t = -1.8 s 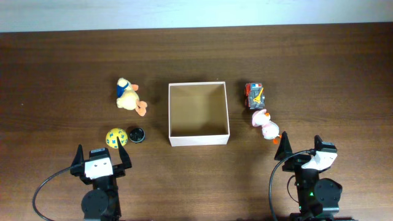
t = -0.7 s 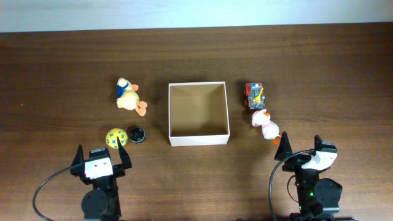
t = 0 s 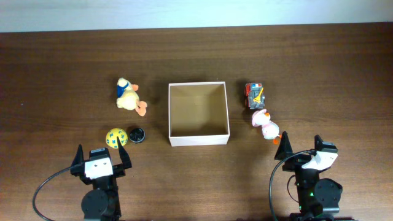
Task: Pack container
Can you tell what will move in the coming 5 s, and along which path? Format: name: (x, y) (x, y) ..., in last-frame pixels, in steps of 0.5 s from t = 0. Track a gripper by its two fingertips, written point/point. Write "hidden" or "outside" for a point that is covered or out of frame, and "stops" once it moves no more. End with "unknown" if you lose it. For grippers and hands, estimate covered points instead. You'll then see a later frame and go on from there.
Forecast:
red and grey toy truck: (255, 96) (255, 96) (255, 96) (255, 96) (255, 96) (255, 96) (257, 97) (259, 96) (265, 75) (227, 87) (202, 98)
robot's right gripper: (285, 133)/(316, 136) (300, 112)/(337, 116) (285, 62)/(320, 61) (250, 76)/(277, 72) (244, 86)/(270, 81) (244, 95)/(269, 91) (248, 98)/(266, 95) (250, 96)/(265, 94) (255, 74)/(270, 72) (210, 86)/(222, 74) (198, 102)/(206, 87)

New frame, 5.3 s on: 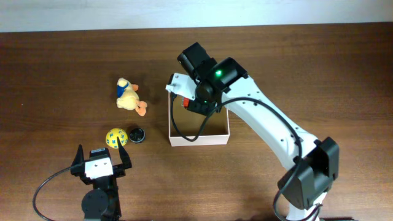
red and grey toy truck: (200, 103) (209, 102) (209, 101) (208, 101) (208, 101) (211, 99) (209, 97) (209, 95) stops
white open cardboard box: (198, 114) (198, 114) (198, 114) (198, 114) (198, 114) (200, 113) (201, 109) (201, 107) stops
robot's right gripper: (197, 108)/(201, 93) (206, 107)/(210, 93) (205, 104)/(209, 91) (205, 105)/(207, 90) (205, 108)/(206, 94) (210, 106)/(211, 92) (208, 112)/(210, 87) (204, 108)/(210, 83) (195, 97)/(206, 73) (204, 103)/(210, 93) (204, 111)/(204, 111)

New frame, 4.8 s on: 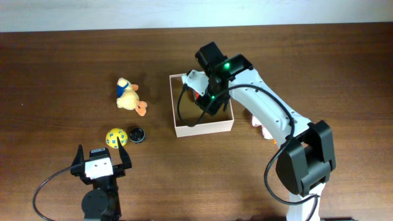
robot's right gripper: (204, 107)/(205, 106) (199, 115)/(199, 114) (188, 123)/(188, 123) (186, 121)/(187, 121) (186, 120)/(186, 120) (210, 113)/(210, 113) (219, 121)/(219, 121) (216, 121)/(216, 121) (214, 125)/(214, 125) (207, 113)/(209, 112) (228, 87)/(256, 75)

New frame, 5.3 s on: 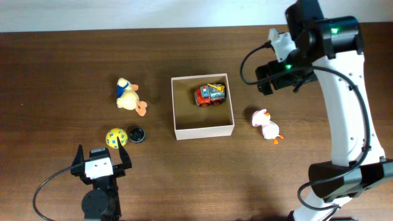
robot's left gripper: (82, 146)/(116, 138) (82, 146)/(116, 138) (82, 146)/(116, 138) (82, 146)/(116, 138) (82, 146)/(116, 138) (82, 146)/(116, 138) (82, 146)/(116, 138) (82, 145)/(116, 137) (73, 133)/(111, 126) (82, 84)/(118, 83) (104, 78)/(134, 78)
robot's right gripper: (260, 90)/(290, 80) (259, 99)/(287, 91) (255, 108)/(280, 99) (212, 116)/(231, 94) (250, 99)/(279, 87) (272, 94)/(303, 86) stops

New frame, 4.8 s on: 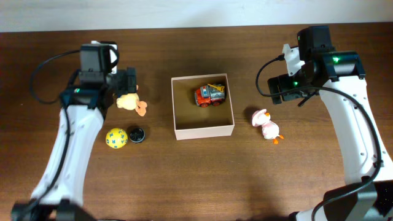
yellow plush duck with blue scarf: (130, 97) (129, 97) (129, 98) (126, 91) (128, 74) (165, 76) (182, 95) (196, 99) stops
robot's left gripper: (96, 76)/(129, 76) (106, 78)/(135, 78) (120, 95)/(137, 95) (123, 89)/(131, 90) (124, 66)/(128, 66) (169, 72)/(172, 75) (183, 87)/(184, 92) (195, 99)/(194, 104) (195, 99)/(194, 105) (194, 99)/(194, 105) (191, 98)/(191, 103)

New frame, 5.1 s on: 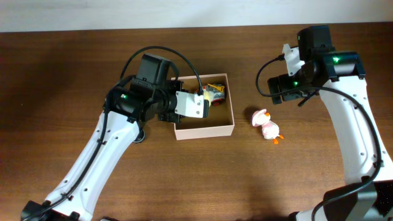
yellow plush duck with blue scarf: (193, 99) (196, 102) (199, 103) (198, 103) (197, 99) (195, 84) (193, 69) (190, 70) (189, 80) (191, 88) (192, 93)
robot's left gripper: (191, 98)/(191, 103) (192, 100)/(190, 105) (195, 98)/(192, 102) (196, 96)/(192, 99) (195, 95)/(192, 98) (197, 69)/(195, 74) (194, 58)/(196, 63) (195, 67)/(199, 71) (184, 74)/(189, 75) (182, 85)/(187, 86) (182, 90)/(187, 90)

